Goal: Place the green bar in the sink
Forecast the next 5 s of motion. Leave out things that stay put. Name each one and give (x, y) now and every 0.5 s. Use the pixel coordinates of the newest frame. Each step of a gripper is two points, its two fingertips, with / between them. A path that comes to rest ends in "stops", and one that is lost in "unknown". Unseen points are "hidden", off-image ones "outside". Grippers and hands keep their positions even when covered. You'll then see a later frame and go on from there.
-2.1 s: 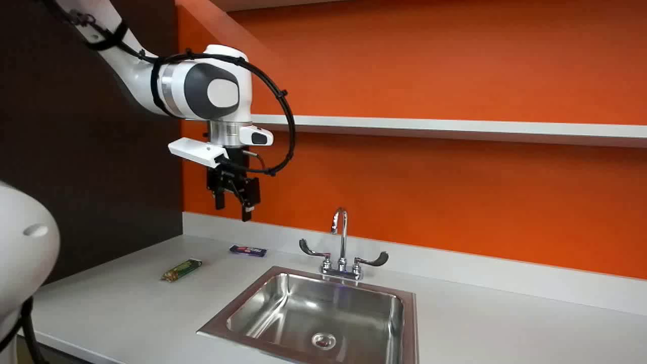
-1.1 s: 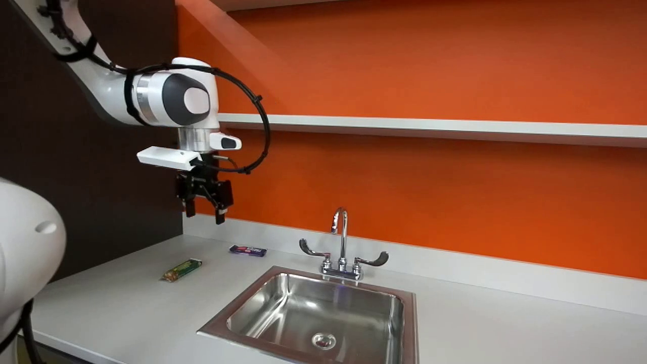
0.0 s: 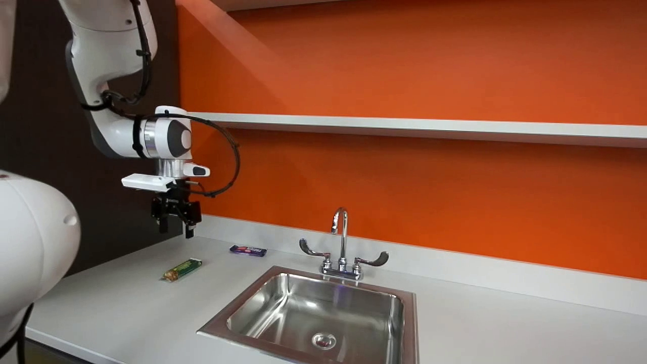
gripper: (191, 237)/(165, 233) (178, 250)/(155, 245) (189, 257)/(167, 253) (199, 261)/(179, 257) (200, 265)/(180, 261) (200, 268)/(180, 264) (199, 269)/(179, 265) (199, 270)/(179, 266) (194, 272)/(182, 270) (192, 272)/(183, 270) (195, 260)/(186, 258)

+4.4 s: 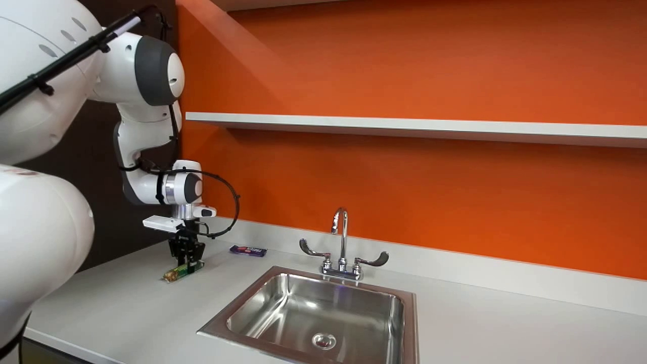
green snack bar: (183, 271) (191, 265) (198, 258) (219, 257) (253, 266) (279, 275) (288, 288) (287, 307) (284, 324) (285, 332) (286, 335)
gripper: (192, 272)/(183, 270) (195, 263)/(186, 261) (199, 256)/(190, 254) (228, 259)/(220, 257) (265, 270)/(258, 266) (290, 278)/(283, 273) (298, 293)/(291, 287) (296, 311)/(290, 304) (292, 330)/(286, 322) (291, 337)/(285, 329) (295, 338)/(283, 322)

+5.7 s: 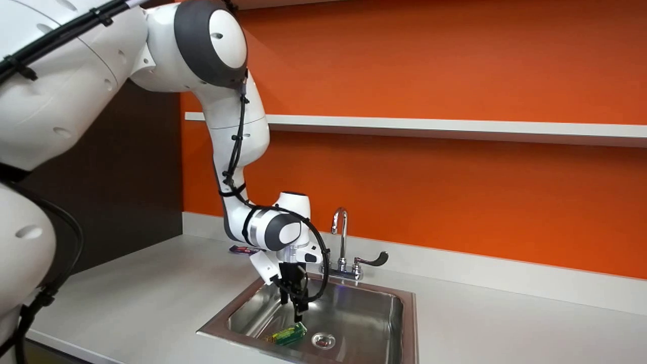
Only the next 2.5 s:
gripper: (299, 321)/(284, 305) (279, 315)/(261, 301) (254, 313)/(232, 301) (240, 304)/(213, 296) (228, 290)/(200, 284) (227, 287)/(199, 281)

